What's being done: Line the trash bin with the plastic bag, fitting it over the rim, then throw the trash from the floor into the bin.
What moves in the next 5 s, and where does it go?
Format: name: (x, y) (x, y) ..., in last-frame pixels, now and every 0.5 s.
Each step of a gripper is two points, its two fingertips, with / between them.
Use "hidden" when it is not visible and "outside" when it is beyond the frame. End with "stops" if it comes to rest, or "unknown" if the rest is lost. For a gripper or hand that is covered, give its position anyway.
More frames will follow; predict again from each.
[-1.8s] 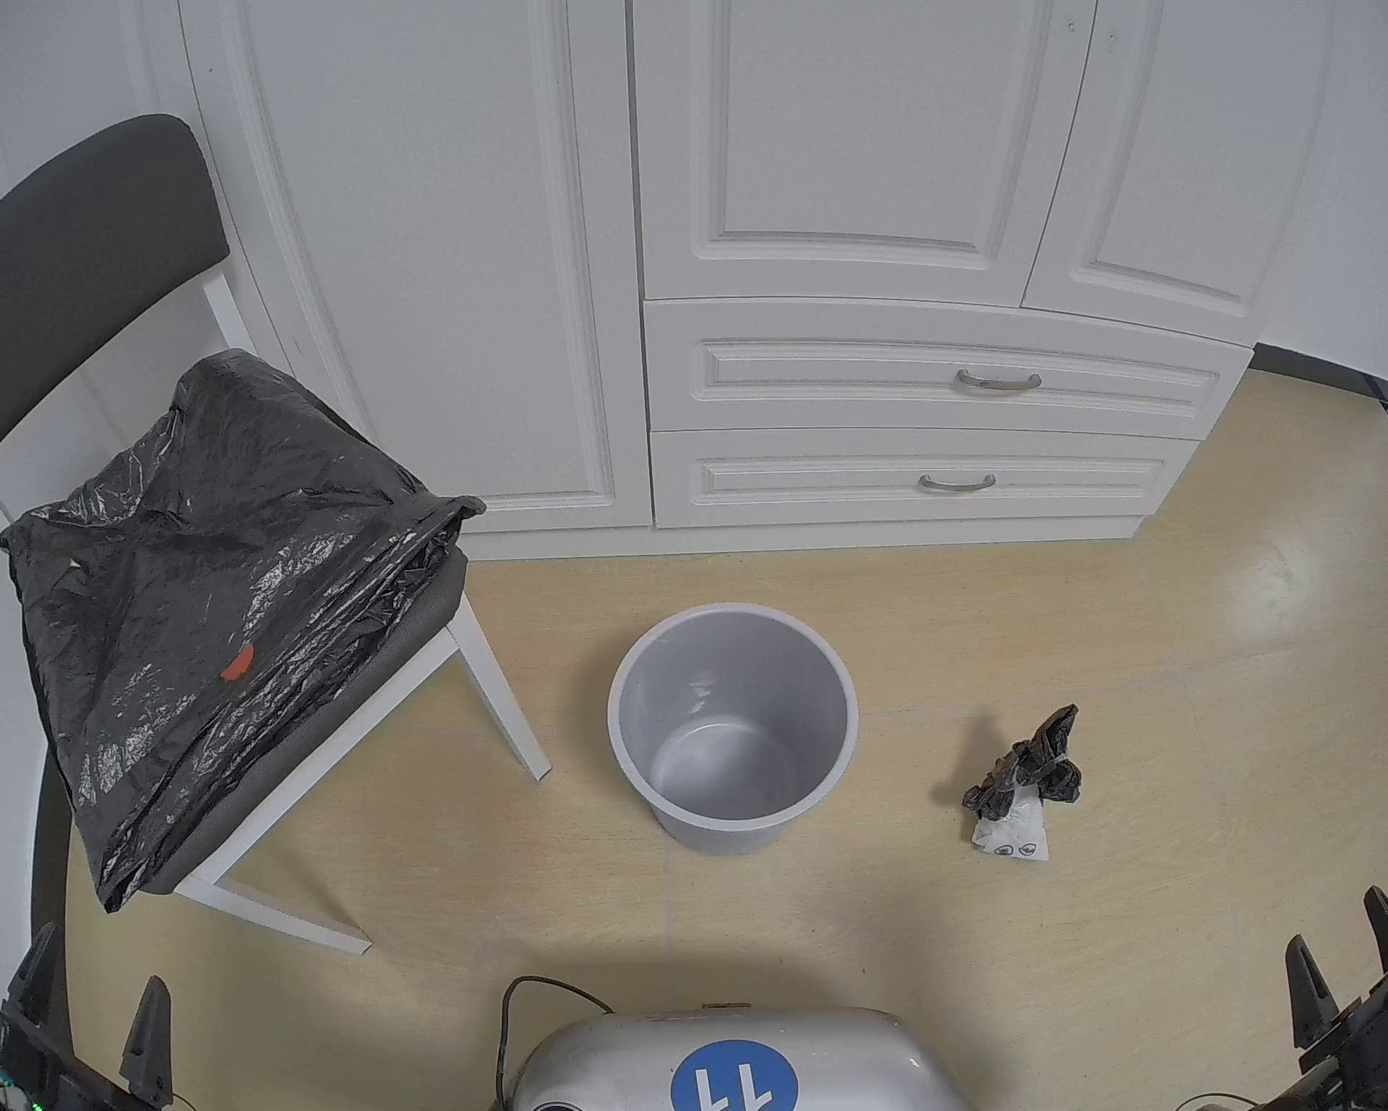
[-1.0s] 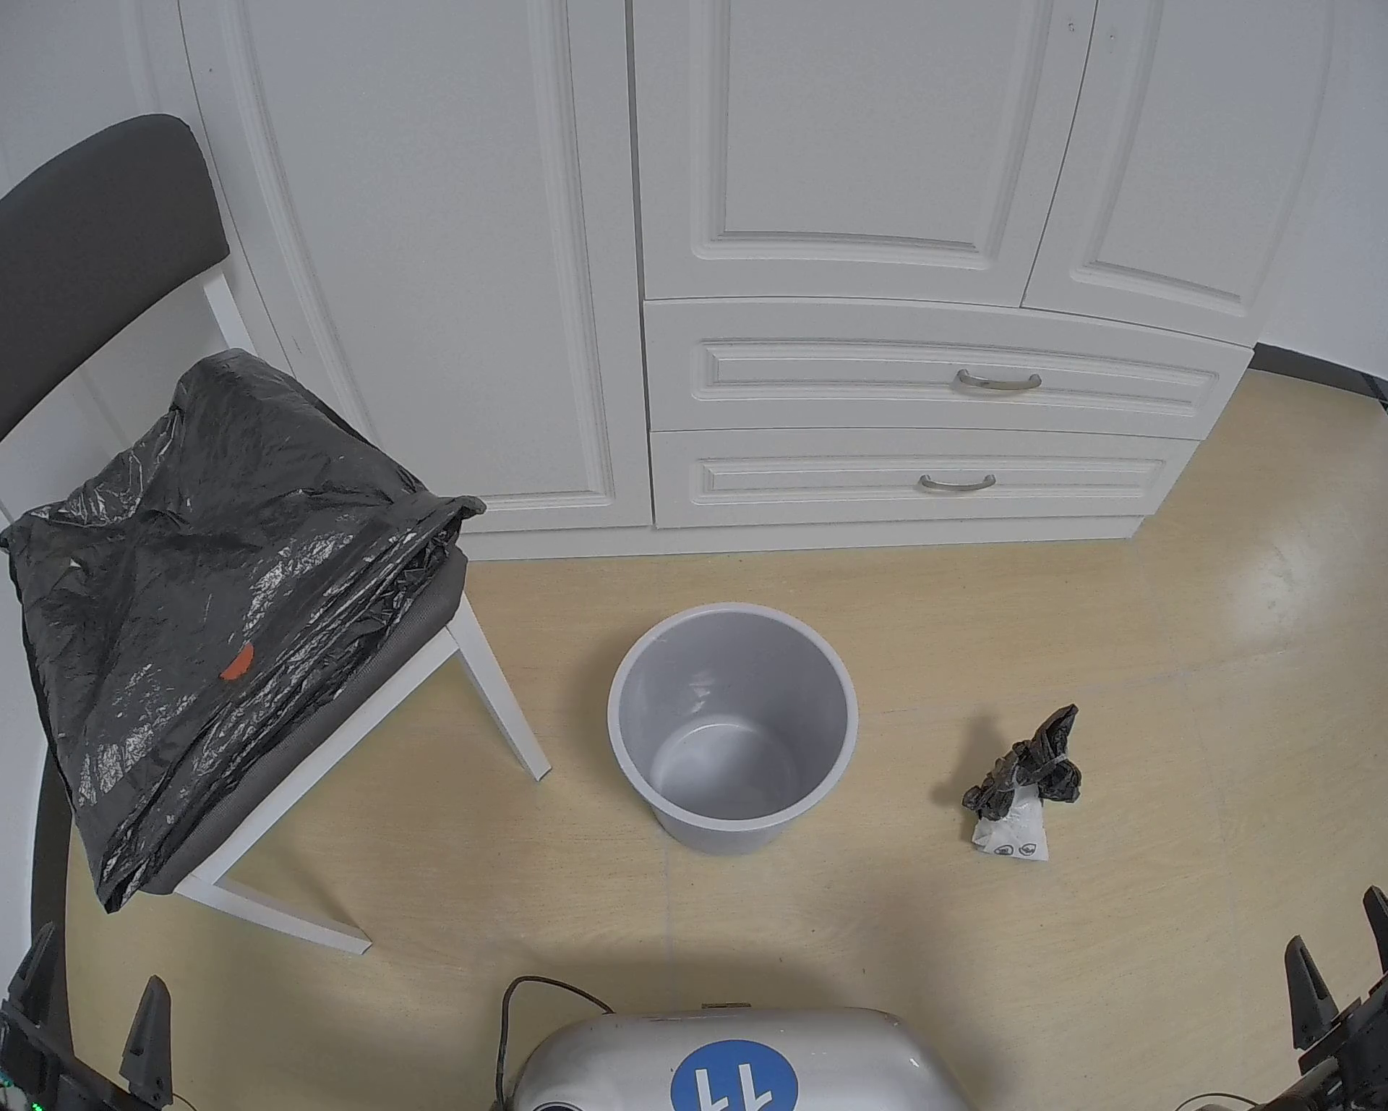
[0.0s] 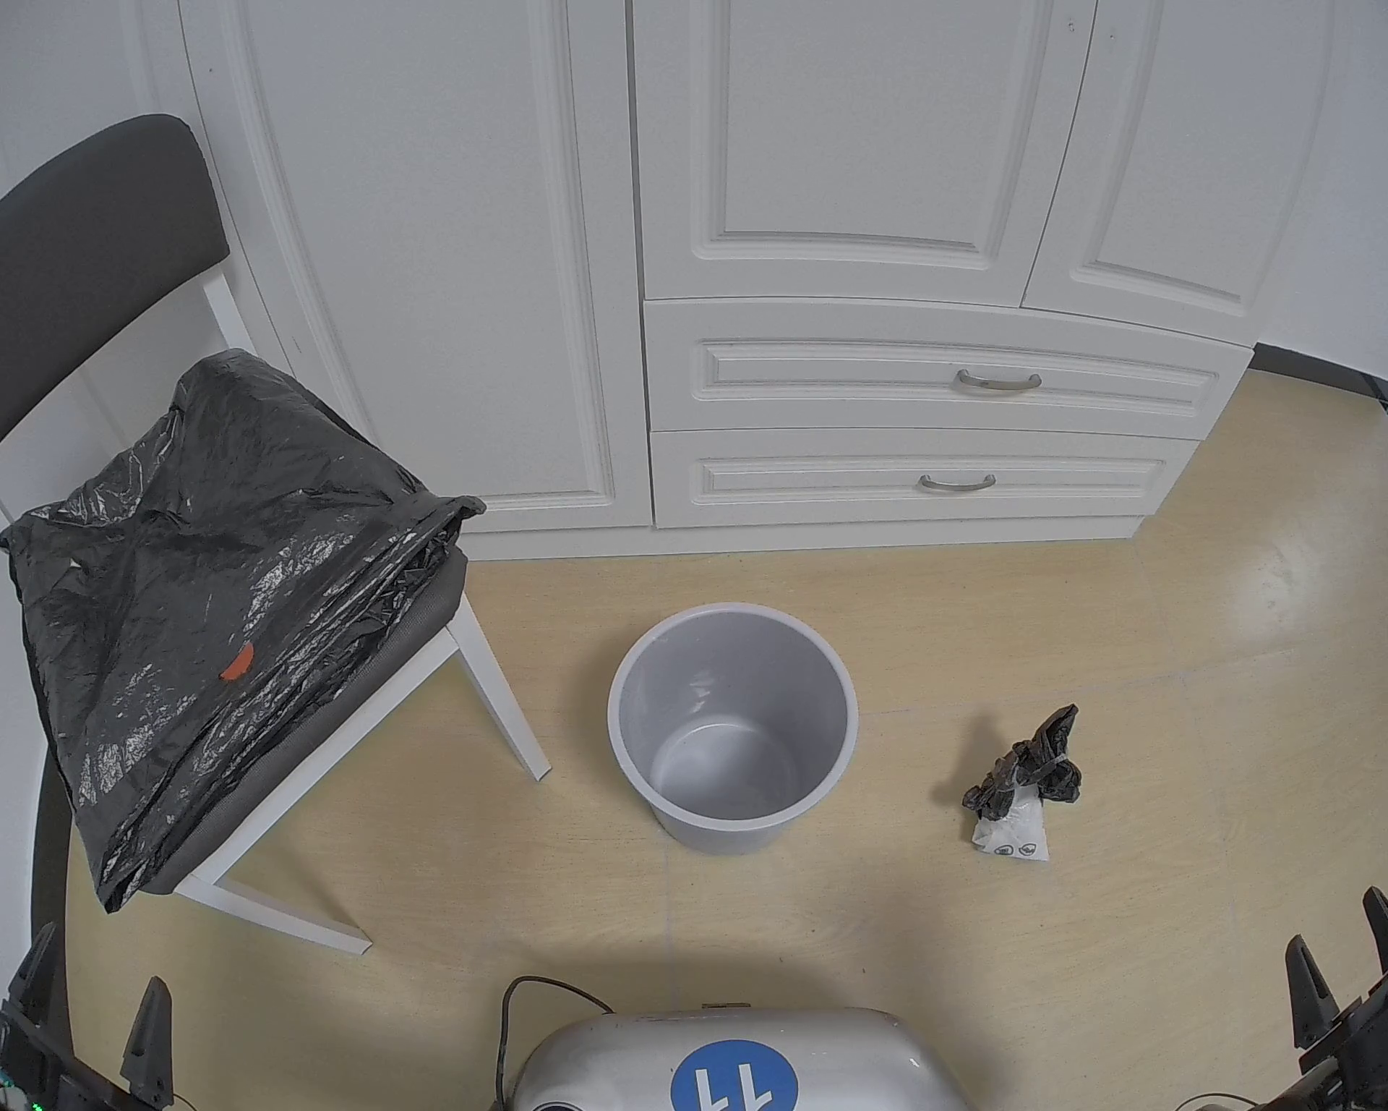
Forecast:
robot's left gripper: (61, 934)/(162, 985) (60, 934)/(160, 984) (61, 931)/(166, 989) (60, 931)/(164, 987) outside/(23, 903) outside/(72, 749) (104, 562)/(223, 639) (233, 576)/(358, 664) (269, 578)/(382, 658) (185, 502)/(289, 576) (152, 467)/(254, 539)
robot's right gripper: (1295, 942)/(1366, 896) (1295, 942)/(1367, 896) (1293, 944)/(1368, 895) (1361, 882)/outside (1321, 914)/(1380, 884) (1327, 907)/(1383, 886) (1330, 905)/(1385, 885) (1332, 902)/(1387, 885) stops

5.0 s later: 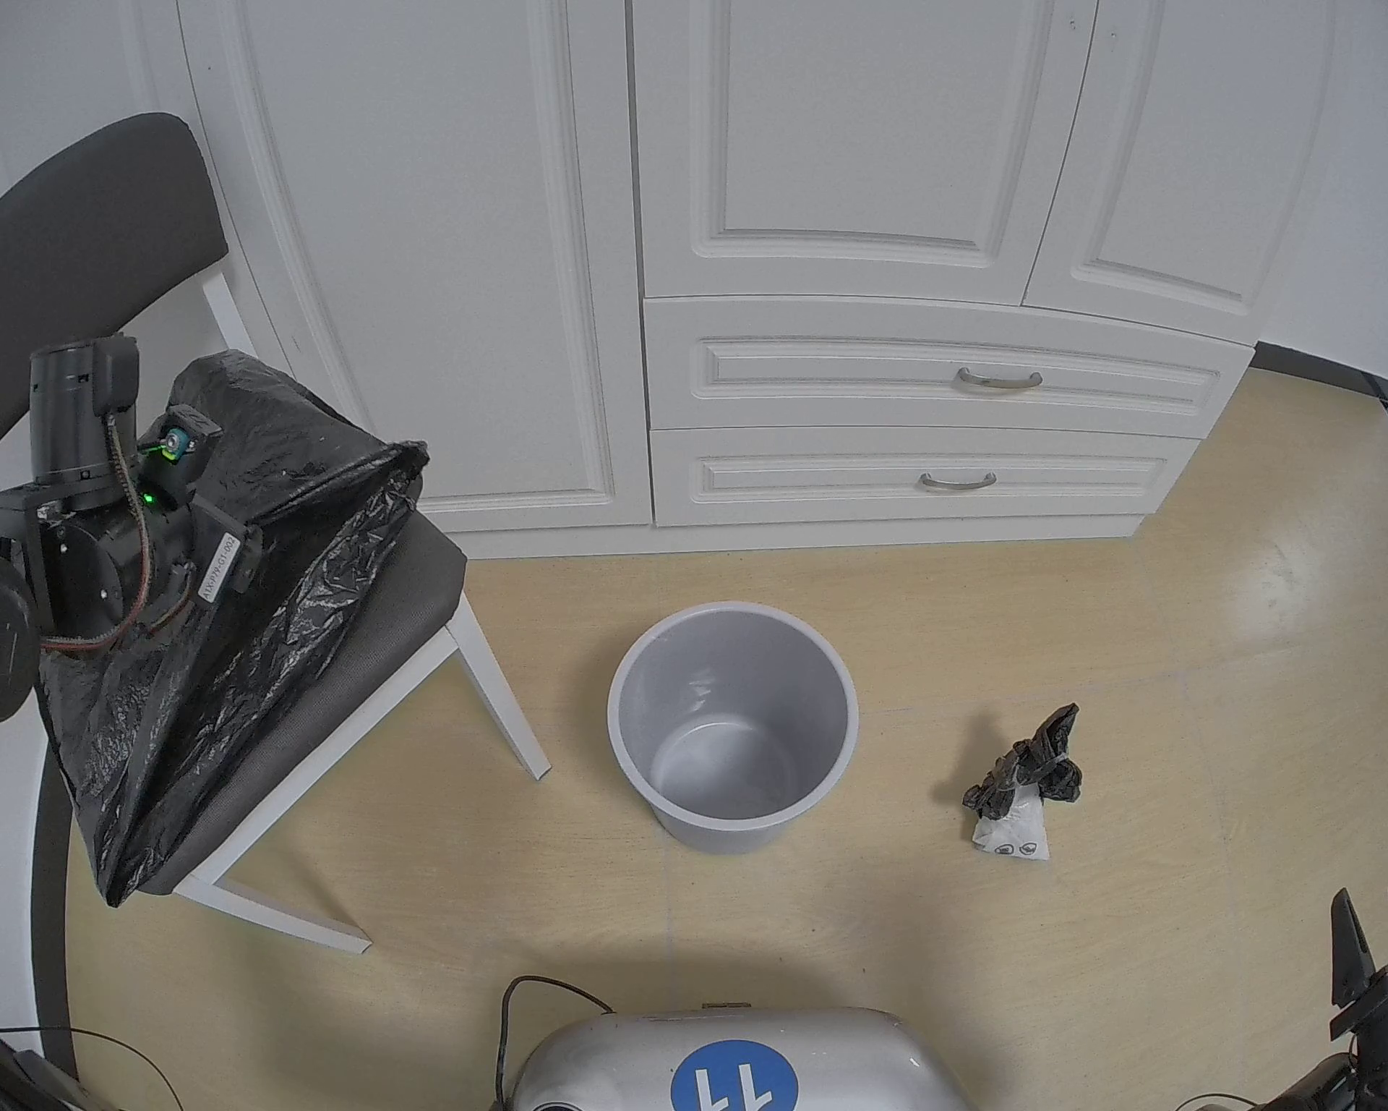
black plastic bag: (204, 581) (221, 589) (234, 594) (231, 588) (233, 586) (233, 584) (230, 582) (233, 585) (232, 590) (226, 612) (334, 612)
robot's left gripper: (152, 467)/(254, 539) (234, 466)/(334, 544) (278, 479)/(375, 559) (286, 451)/(383, 526) (275, 410)/(371, 479) (281, 438)/(373, 509) (301, 455)/(351, 492) (312, 456)/(317, 459) (295, 476)/(302, 479) (240, 479)/(247, 481) (351, 359)/(360, 359)
robot's right gripper: (1340, 895)/outside (1342, 894)/outside (1345, 892)/outside (1346, 891)/outside (1347, 891)/outside (1347, 890)/outside (1347, 890)/outside (1349, 888)/outside (1367, 871)/outside outside outside

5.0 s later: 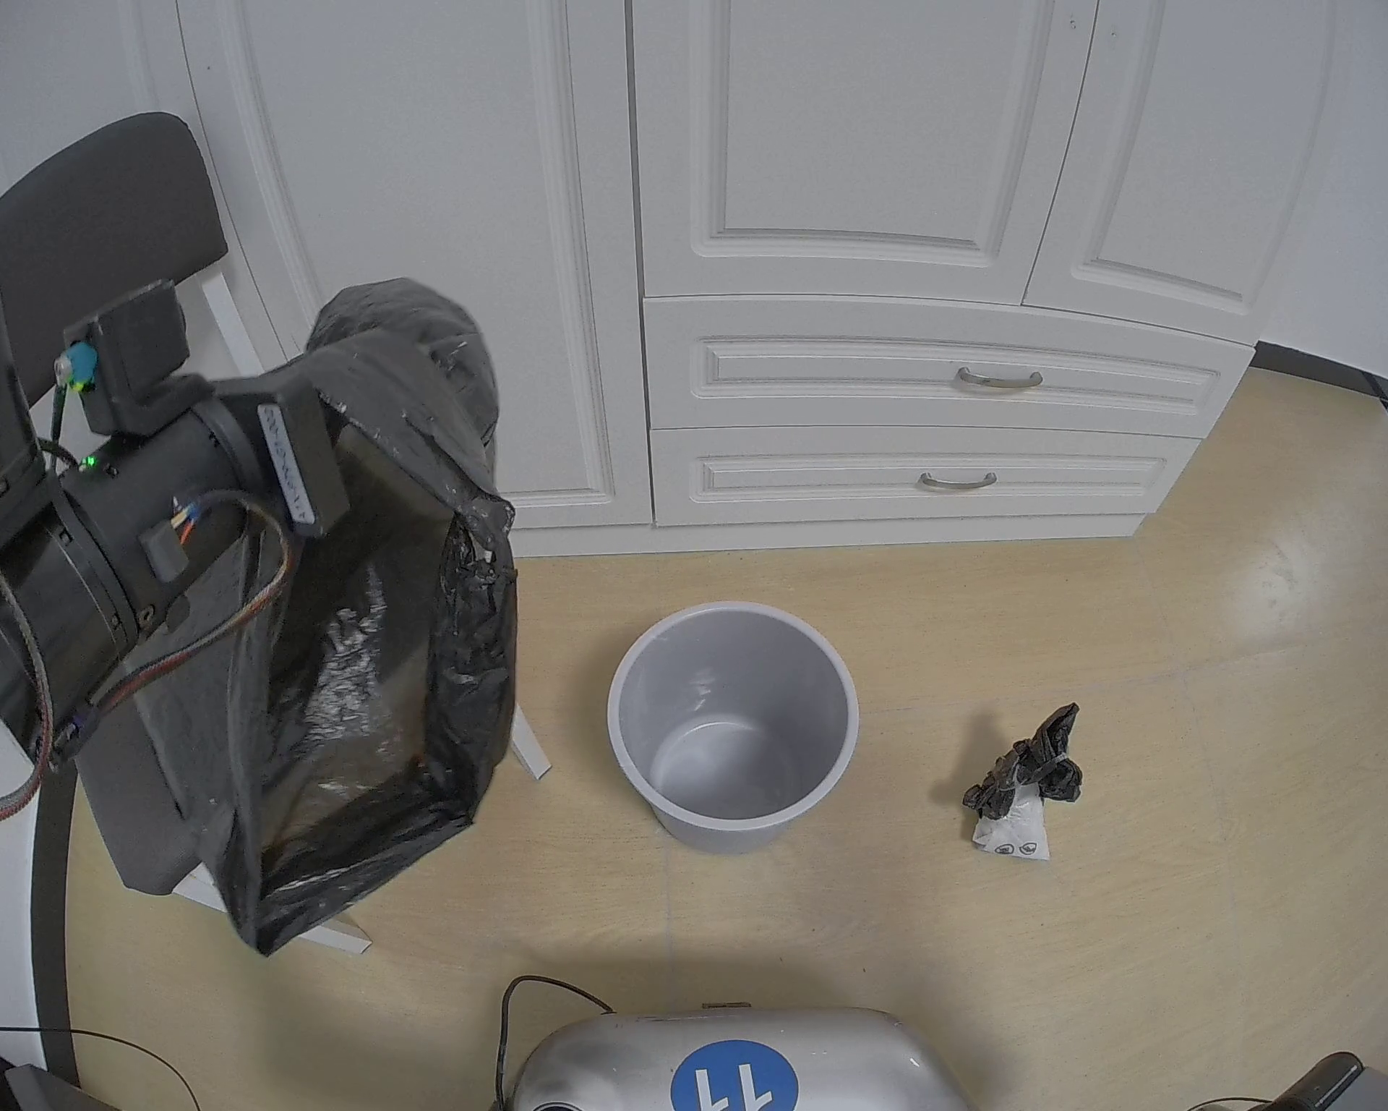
black plastic bag: (334, 612) (504, 520) (638, 453) (625, 473) (605, 453) (603, 428) (627, 400) (638, 412) (617, 438) (591, 422) (557, 384)
robot's left gripper: (351, 359)/(360, 359) (462, 145)/(471, 139) (456, 152)/(465, 145) (448, 126)/(456, 118) (453, 122)/(461, 115) (447, 105)/(455, 97) (439, 109)/(447, 101) (444, 126)/(452, 119) (451, 128)/(459, 121) (440, 131)/(449, 124) (379, 77)/(387, 70)
robot's right gripper: outside (1196, 587)/(1236, 559) (795, 780)/(921, 739) (679, 880)/(822, 840) (579, 817)/(731, 831) (606, 749)/(743, 785) (793, 608)/(903, 652) (824, 510)/(921, 582) (675, 638)/(793, 698) (627, 698)/(757, 746) (618, 602)/(731, 688)

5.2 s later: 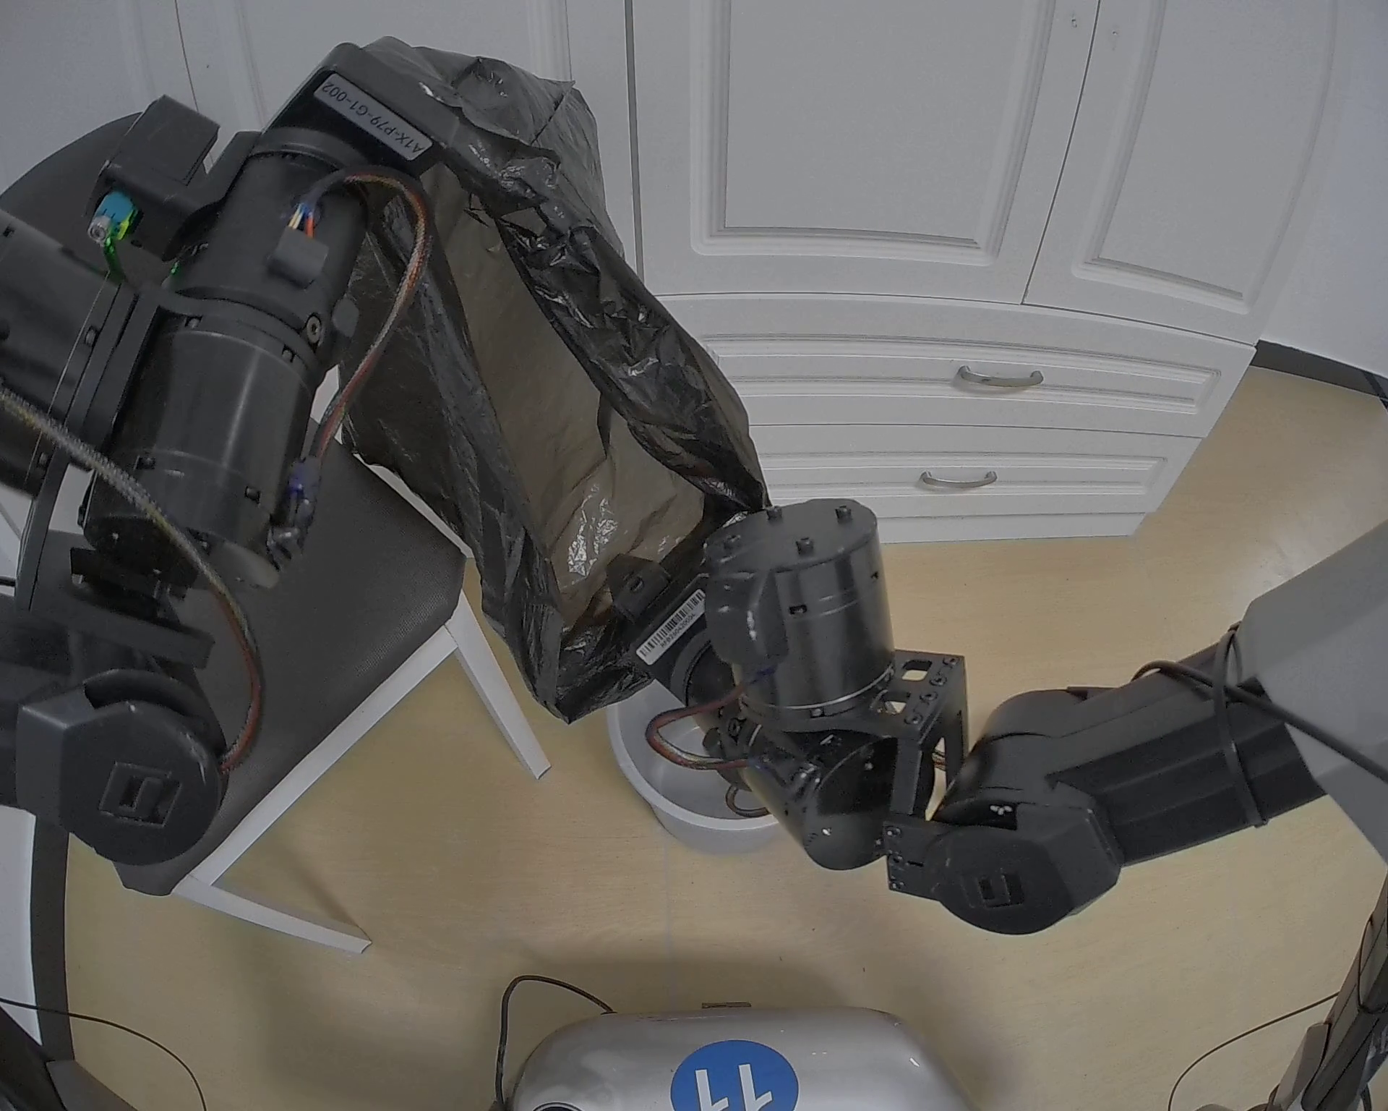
black plastic bag: (544, 371) (544, 375) (546, 378) (543, 378) (572, 372) (664, 373) (763, 433) (763, 470) (763, 506) (761, 541) (749, 565)
robot's left gripper: (374, 72)/(382, 65) (378, 74)/(386, 67) (377, 74)/(385, 66) (371, 74)/(379, 67) (379, 78)/(387, 71) (433, 115)/(442, 109) (492, 281)/(501, 278) (455, 448)/(465, 449) (422, 499)/(431, 502) (453, 479)/(462, 481) (494, 493)/(503, 495)
robot's right gripper: (618, 566)/(721, 665) (574, 599)/(676, 696) (566, 620)/(667, 712) (575, 646)/(676, 731) (644, 638)/(649, 643) (804, 526)/(810, 531) (997, 548)/(1003, 550) (1058, 553)/(1064, 554) (1069, 553)/(1075, 554) (1045, 536)/(1051, 536) (1000, 580)/(1006, 580)

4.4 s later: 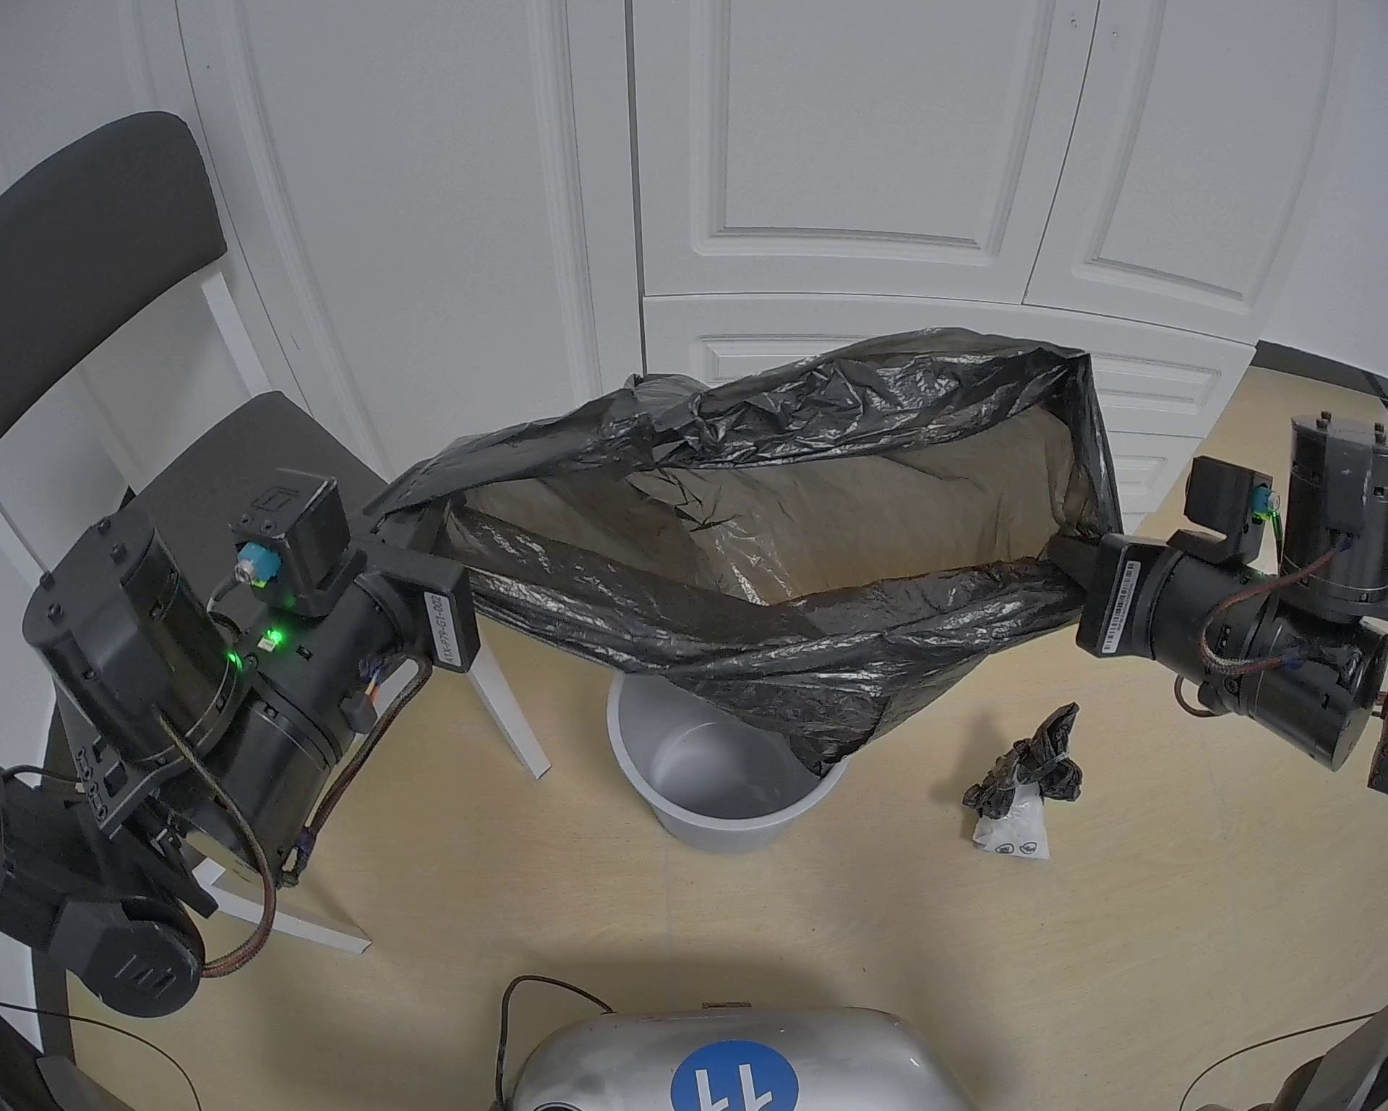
black plastic bag: (763, 536) (752, 560) (740, 584) (730, 614) (724, 647) (730, 659) (756, 640) (776, 620) (773, 596) (768, 579) (758, 586)
robot's left gripper: (438, 480)/(447, 482) (493, 485)/(503, 487) (485, 496)/(495, 498) (472, 514)/(481, 517) (390, 522)/(555, 590) (433, 604)/(583, 714) (496, 745)/(611, 877) (525, 752)/(648, 870) (509, 702)/(634, 782) (539, 687)/(664, 744) (554, 680)/(677, 727)
robot's right gripper: (1053, 543)/(1059, 544) (999, 576)/(1005, 575) (978, 476)/(984, 476) (897, 553)/(903, 553) (880, 583)/(887, 582) (856, 563)/(863, 561) (841, 540)/(848, 539) (804, 427)/(812, 428) (789, 389)/(798, 390) (775, 385)/(784, 386) (766, 388)/(775, 389)

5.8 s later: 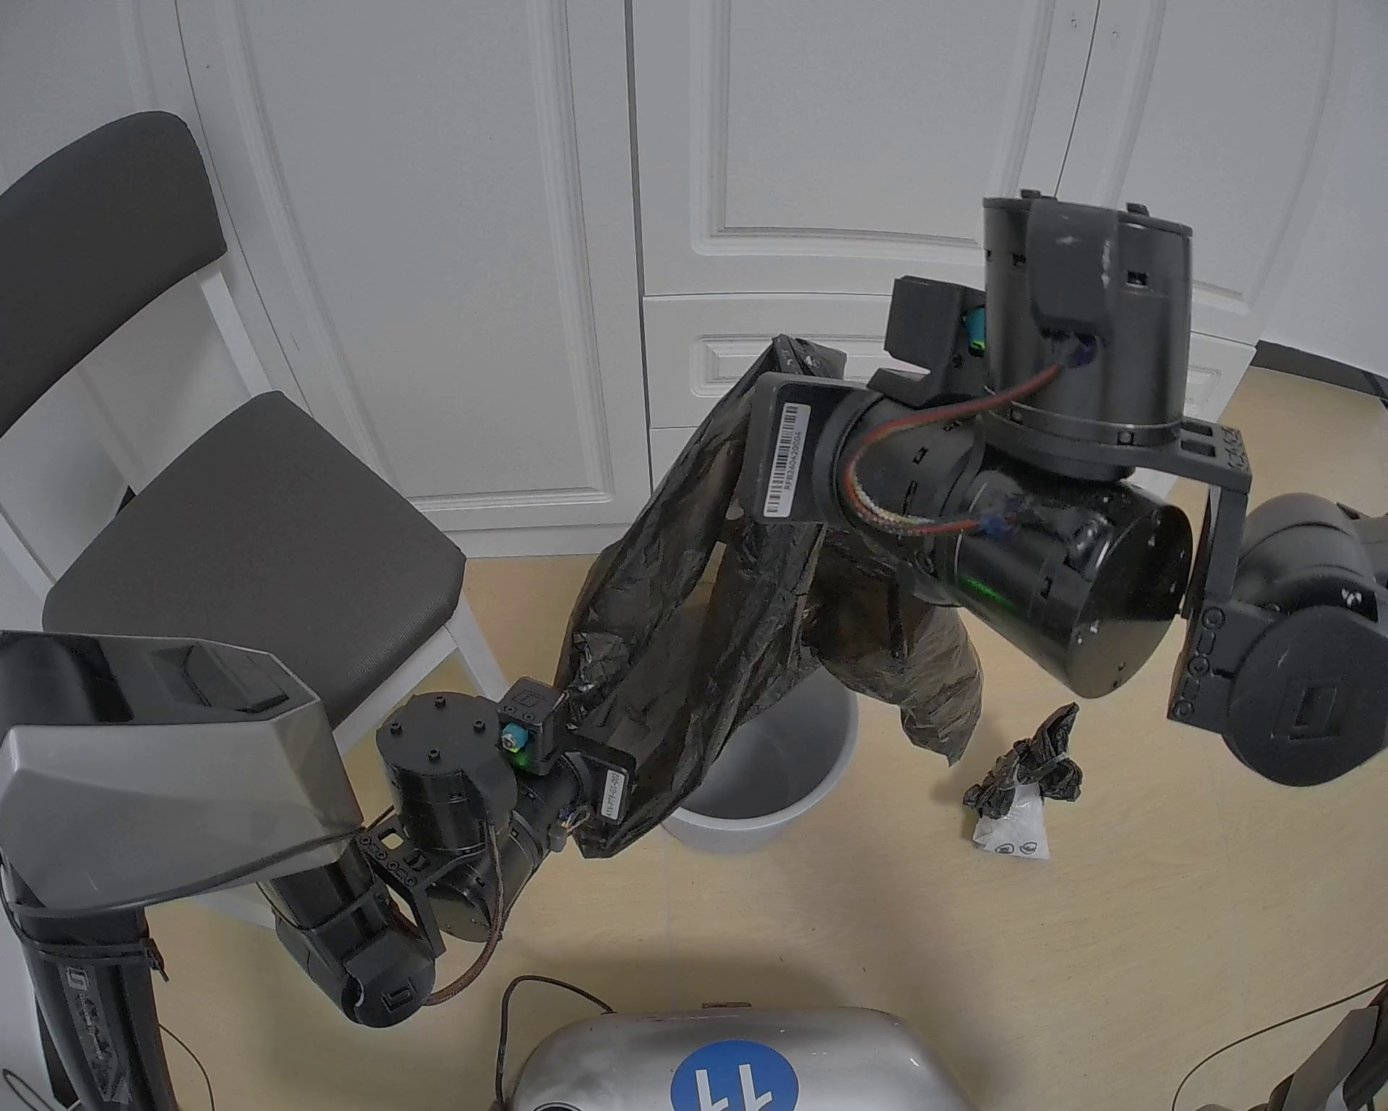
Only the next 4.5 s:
black plastic bag: (759, 601) (750, 618) (841, 629) (803, 606) (792, 620) (820, 690) (820, 705) (832, 638) (838, 570) (825, 537)
robot's left gripper: (586, 688)/(612, 698) (592, 662)/(599, 664) (615, 572)/(623, 573) (665, 617)/(674, 618) (680, 664)/(689, 666) (682, 655)/(690, 657) (733, 574)/(741, 575) (773, 419)/(782, 420) (776, 339)/(785, 339) (758, 313)/(768, 313)
robot's right gripper: (775, 398)/(784, 399) (824, 479)/(832, 477) (1030, 512)/(1035, 508) (949, 375)/(954, 373) (904, 518)/(1012, 484) (998, 692)/(1098, 708) (1066, 805)/(1156, 799) (976, 1014)/(1078, 960) (819, 955)/(930, 945) (835, 806)/(928, 838)

